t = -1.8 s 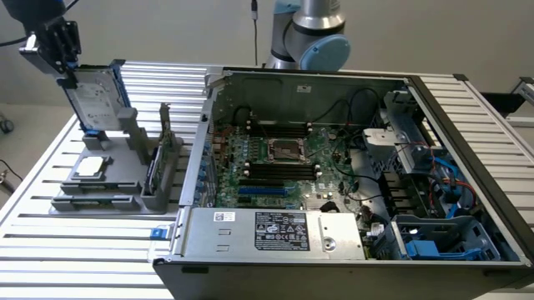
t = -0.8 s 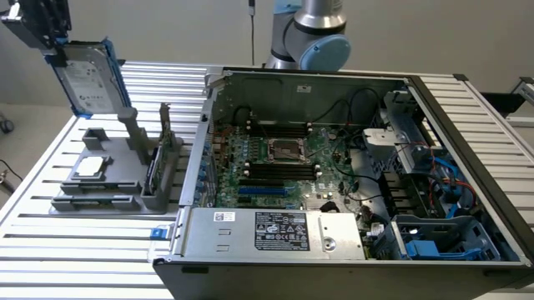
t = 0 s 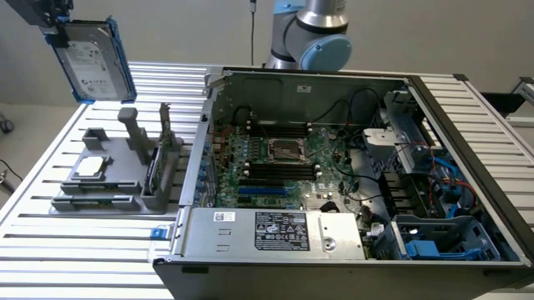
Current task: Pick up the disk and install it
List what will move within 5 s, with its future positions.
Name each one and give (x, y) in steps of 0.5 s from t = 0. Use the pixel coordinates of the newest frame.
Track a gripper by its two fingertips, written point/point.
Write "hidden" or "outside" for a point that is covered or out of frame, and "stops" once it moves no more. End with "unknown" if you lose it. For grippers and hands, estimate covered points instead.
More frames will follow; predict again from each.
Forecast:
hard disk in blue caddy: (94, 62) (102, 53) (111, 44) (119, 35) (129, 30) (143, 31) (155, 32) (167, 33) (179, 34) (193, 36) (207, 37)
gripper: (71, 40)/(65, 46) (77, 28)/(71, 34) (84, 15)/(78, 20) (93, 3)/(87, 8) (104, 1)/(99, 6) (117, 2)/(112, 7) (130, 4)/(126, 9) (143, 6)/(140, 12) (157, 8)/(154, 14) (172, 9)/(169, 15) (187, 10)/(184, 16)

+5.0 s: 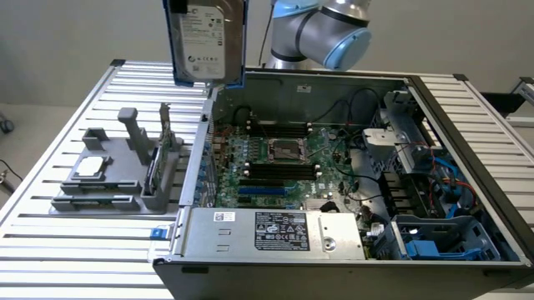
hard disk in blue caddy: (207, 37) (224, 38) (240, 40) (254, 43) (263, 47) (276, 50) (291, 53) (306, 56) (322, 58) (340, 58) (359, 58)
gripper: (187, 10)/(184, 16) (202, 10)/(201, 16) (218, 11)/(217, 18) (232, 14)/(232, 21) (240, 19)/(241, 26) (249, 26)/(250, 33) (262, 32)/(263, 39) (279, 33)/(282, 41) (298, 33)/(301, 41) (316, 33)/(320, 41) (335, 34)/(340, 42)

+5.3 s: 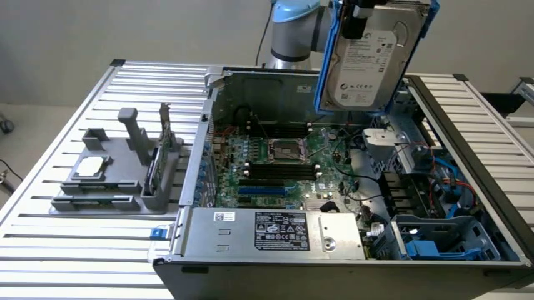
hard disk in blue caddy: (370, 58) (389, 62) (404, 67) (417, 75) (431, 84) (445, 93) (458, 102) (466, 107) (474, 113) (481, 119) (489, 124)
gripper: (347, 34)/(353, 42) (366, 37)/(373, 45) (379, 43)/(387, 52) (392, 50)/(401, 60) (407, 57)/(416, 68) (422, 65)/(432, 76) (438, 73)/(450, 85) (453, 80)/(467, 94) (465, 87)/(479, 101) (471, 93)/(486, 107) (476, 98)/(492, 113)

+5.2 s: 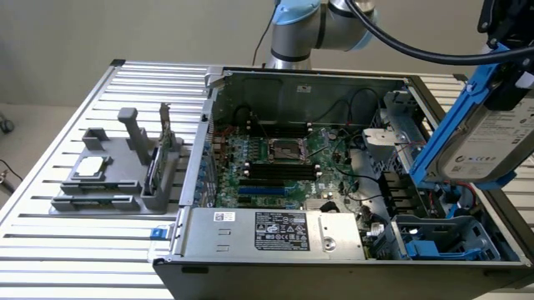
hard disk in blue caddy: (492, 127) (494, 133) (495, 140) (496, 148) (495, 159) (493, 169) (490, 177) (486, 184) (481, 192) (479, 196) (477, 200)
gripper: (478, 100)/(494, 115) (482, 105)/(497, 121) (484, 111)/(499, 128) (484, 120)/(499, 137) (483, 131)/(498, 149) (482, 141)/(496, 159) (477, 148)/(491, 166) (472, 154)/(484, 172) (468, 161)/(480, 179) (466, 164)/(477, 183) (464, 167)/(474, 185)

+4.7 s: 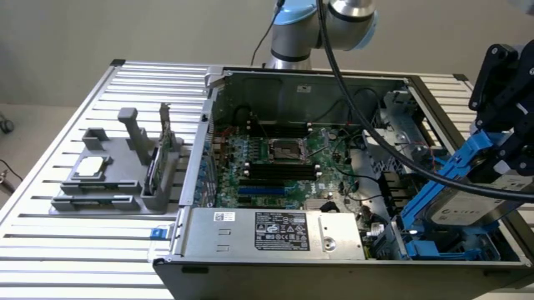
hard disk in blue caddy: (478, 198) (477, 201) (478, 203) (479, 204) (478, 205) (477, 205) (476, 206) (475, 206) (472, 207) stops
gripper: (465, 165)/(476, 184) (464, 168)/(474, 187) (466, 170)/(476, 190) (466, 172)/(477, 192) (466, 173)/(476, 192) (466, 173)/(476, 192) (463, 173)/(474, 193) (463, 173)/(474, 193) (459, 174)/(469, 193) stops

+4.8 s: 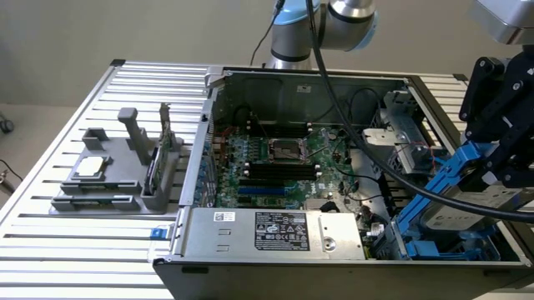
hard disk in blue caddy: (470, 206) (470, 207) (469, 208) (468, 208) (466, 208) (465, 209) (460, 214) (439, 239) (426, 253) stops
gripper: (457, 173)/(467, 192) (458, 174)/(468, 193) (456, 176)/(466, 194) (454, 176)/(464, 195) (453, 177)/(462, 195) (450, 176)/(459, 194) stops

